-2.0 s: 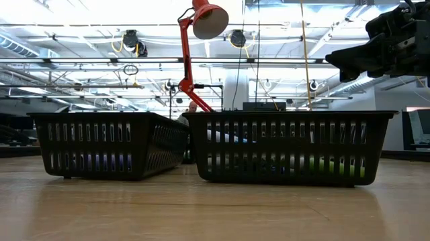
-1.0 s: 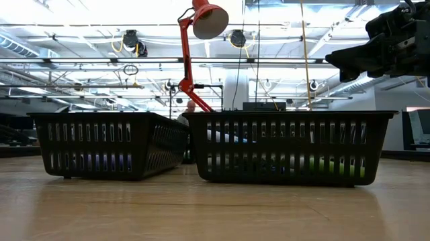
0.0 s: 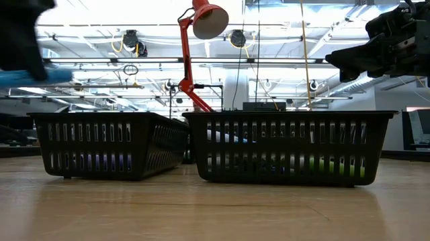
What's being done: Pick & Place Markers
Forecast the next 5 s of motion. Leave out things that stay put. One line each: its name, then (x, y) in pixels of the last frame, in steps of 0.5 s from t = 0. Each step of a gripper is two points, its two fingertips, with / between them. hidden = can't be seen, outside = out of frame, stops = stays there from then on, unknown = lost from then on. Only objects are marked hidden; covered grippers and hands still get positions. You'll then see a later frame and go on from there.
blue marker: (24, 78) (57, 108) (91, 137) (118, 161) stops
yellow highlighter: hidden hidden hidden hidden hidden hidden hidden hidden hidden (7, 165) (21, 168)
robot's left gripper: (37, 85)/(43, 82) (129, 83)/(134, 79) (131, 92)/(141, 84) (71, 99)/(83, 92) outside outside outside outside outside outside outside

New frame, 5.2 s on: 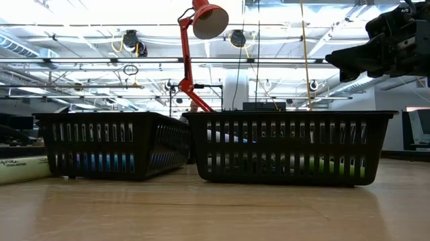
blue marker: (118, 161) (118, 161) (118, 161) (116, 161) (115, 161) (114, 161) (114, 161) (121, 161) (137, 162) (153, 162) (156, 162)
orange marker: hidden (11, 93) (75, 81) (101, 108) (126, 135) (152, 161) (152, 161) (157, 162) (171, 162) (185, 163) (188, 163)
yellow highlighter: (27, 169) (27, 169) (27, 169) (28, 169) (29, 169) (30, 169) (30, 169) (33, 169) (43, 169) (52, 169) (42, 169)
black plastic basket: (114, 146) (114, 146) (114, 146) (114, 146) (114, 146) (115, 146) (115, 146) (120, 146) (133, 146) (147, 145) (149, 145)
black plastic basket: (290, 148) (290, 148) (290, 148) (290, 148) (290, 148) (290, 148) (290, 148) (294, 148) (307, 147) (319, 147) (321, 147)
robot's left gripper: outside outside (83, 88)/(88, 85) (147, 83)/(152, 78) (134, 85)/(142, 77) (39, 3)/outside outside outside (11, 173)/(26, 167) outside outside

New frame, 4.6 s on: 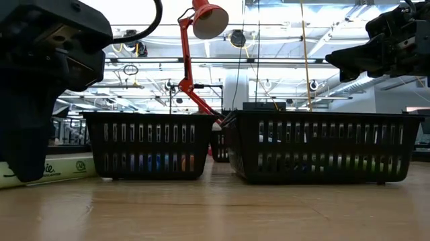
blue marker: (156, 162) (156, 162) (156, 162) (156, 162) (164, 162) (171, 162) stops
yellow highlighter: (54, 169) (39, 169) (37, 117) (76, 73) (114, 122) (144, 162) stops
robot's left gripper: outside outside outside (92, 83)/(98, 77) (142, 93)/(153, 83) (91, 109)/(114, 88) outside outside outside outside outside

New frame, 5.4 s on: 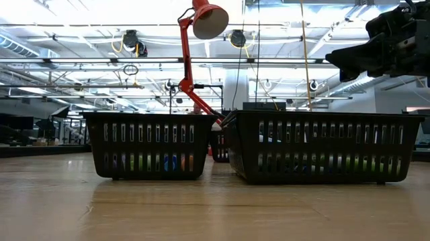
red-orange marker: hidden hidden hidden (152, 62) (169, 84) (170, 112) (155, 161) stops
robot's left gripper: outside outside (69, 72)/(75, 68) (157, 70)/(164, 64) (171, 84)/(179, 78) (172, 105)/(187, 94) (117, 83)/(138, 63) outside outside outside outside

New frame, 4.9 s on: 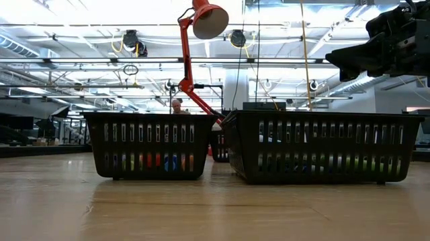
blue marker: hidden hidden hidden (44, 110) (154, 85) (174, 107) (174, 125) (175, 143) (176, 157) stops
robot's left gripper: outside outside outside (9, 117)/(18, 111) (163, 93)/(169, 86) (165, 116)/(180, 103) (95, 99)/(118, 77) outside outside outside outside

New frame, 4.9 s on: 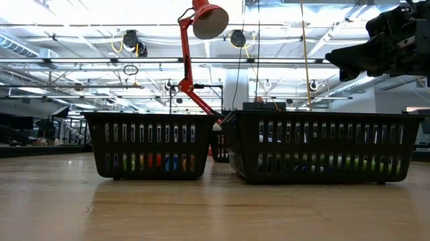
pink marker: hidden hidden (17, 131) (51, 31) (173, 46) (162, 78) (151, 110) (140, 142) stops
robot's left gripper: outside outside (22, 139)/(28, 134) (84, 48)/(87, 38) (180, 48)/(183, 40) (164, 96)/(169, 89) (159, 101)/(173, 82) outside (137, 0)/outside (150, 37)/(142, 19) (118, 45)/(107, 28)

